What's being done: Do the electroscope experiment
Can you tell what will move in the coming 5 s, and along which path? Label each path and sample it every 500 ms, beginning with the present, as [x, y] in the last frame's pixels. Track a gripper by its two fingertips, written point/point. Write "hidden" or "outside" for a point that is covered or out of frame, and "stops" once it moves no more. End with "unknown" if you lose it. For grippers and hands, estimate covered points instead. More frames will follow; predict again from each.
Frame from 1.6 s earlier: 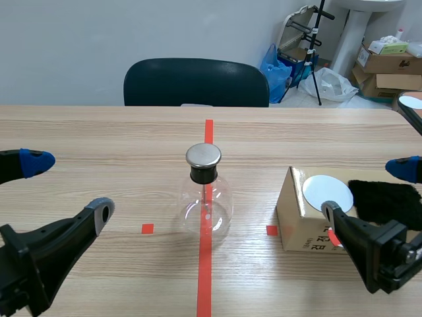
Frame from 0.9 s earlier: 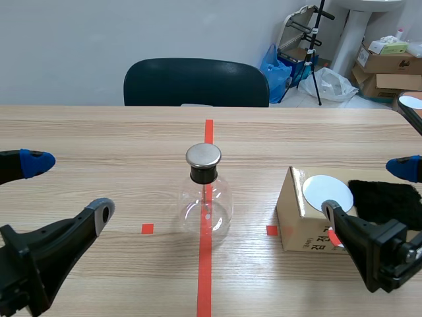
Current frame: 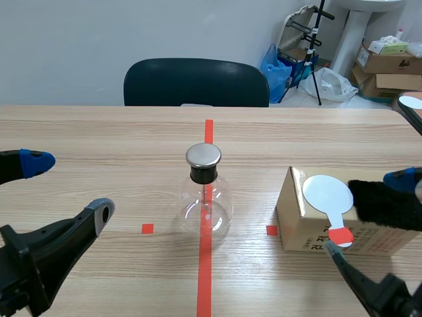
robot's right gripper: [330, 249]/[385, 188] [366, 286]/outside [368, 309]/[418, 238] [362, 275]/[408, 220] [343, 254]/[381, 204] [327, 258]/[355, 209] [323, 253]/[348, 204] [321, 253]/[347, 204] [330, 239]/[339, 222] [334, 231]/[335, 230] [334, 231]/[335, 230]

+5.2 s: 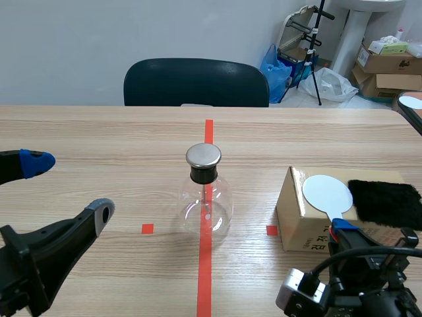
white paddle with red-taped handle: [330, 207] [330, 207] [330, 207] [330, 207] [330, 207] [330, 207] [330, 207] [329, 205] [319, 181] [300, 160] [279, 152]
robot's left gripper: [56, 163]/[108, 200] [56, 163]/[108, 200] [56, 163]/[108, 200] [56, 163]/[108, 200] [56, 163]/[108, 200] [56, 163]/[108, 200] [56, 163]/[108, 200] [56, 163]/[108, 200] [104, 209]/[106, 211] [129, 225]/[129, 225] [151, 222]/[151, 222]
robot's right gripper: [334, 231]/[335, 230] [334, 231]/[335, 230] [334, 231]/[335, 230] [334, 231]/[335, 230] [334, 231]/[335, 230] [334, 231]/[335, 230] [334, 231]/[335, 230] [335, 230]/[335, 229] [338, 216]/[338, 215] [297, 175]/[297, 175] [275, 166]/[275, 165]

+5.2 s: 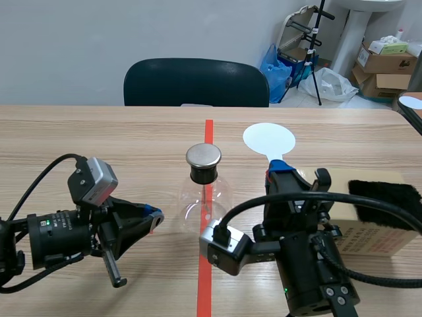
white paddle with red-taped handle: [271, 148] [279, 149] [280, 149] [280, 149] [280, 149] [280, 149] [280, 149] [280, 149] [280, 149] [280, 149] [256, 153]
robot's right gripper: [274, 172]/[274, 171] [281, 171]/[281, 171] [282, 171]/[282, 170] [282, 171]/[282, 170] [282, 171]/[282, 170] [282, 171]/[283, 170] [282, 171]/[283, 170] [282, 171]/[283, 170] [282, 171]/[283, 170] [282, 171]/[283, 171] [262, 174]/[262, 173]

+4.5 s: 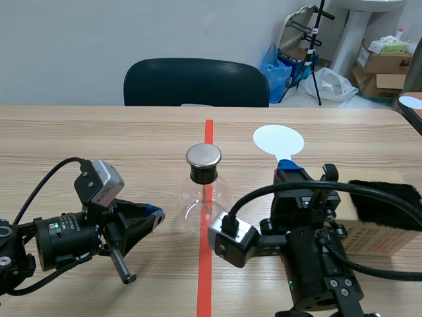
white paddle with red-taped handle: [280, 149] [256, 153] [231, 158] [214, 160] [232, 156] [249, 152] [300, 150] [306, 150] [271, 152] [227, 159] [210, 162]
robot's right gripper: [282, 171]/[283, 171] [262, 174]/[262, 173] [223, 184]/[223, 184] [222, 184]/[223, 184] [222, 184]/[223, 184] [255, 175]/[255, 174] [304, 172]/[305, 171] [314, 172]/[315, 172] [266, 173]/[266, 172] [222, 185]/[222, 184] [221, 185]/[221, 184]

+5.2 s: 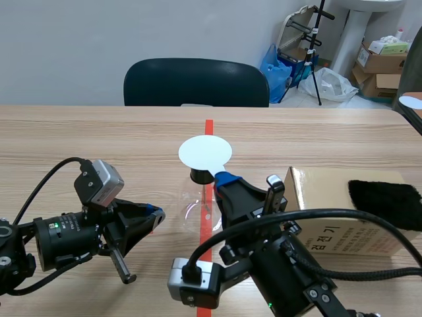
white paddle with red-taped handle: [210, 162] [235, 157] [260, 153] [285, 149] [299, 149] stops
robot's right gripper: [221, 185]/[221, 184] [221, 185]/[221, 184] [240, 178]/[240, 178] [284, 171]/[284, 170] [299, 171]/[299, 171] stops

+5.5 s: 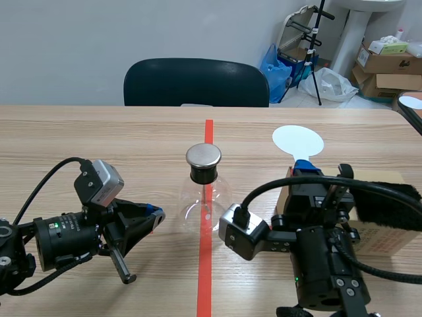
white paddle with red-taped handle: [299, 149] [299, 149] [309, 157] [349, 161] [399, 166] [418, 198] [411, 217] [416, 219] [415, 221] [412, 222] [410, 223]
robot's left gripper: [163, 213]/[163, 213] [163, 213]/[163, 213] [163, 213]/[163, 213] [163, 214]/[163, 214] [129, 232]/[129, 232] [74, 202]/[74, 202] [78, 212]/[81, 228] [69, 173]/[88, 274] stops
robot's right gripper: [299, 171]/[299, 171] [299, 171]/[299, 171] [302, 175]/[302, 174] [341, 179]/[342, 178] [403, 191]/[404, 191] outside [416, 249]/[417, 248] [408, 247]/[408, 246] [401, 248]/[402, 248] [409, 255]/[410, 254] [397, 255]/[398, 254]

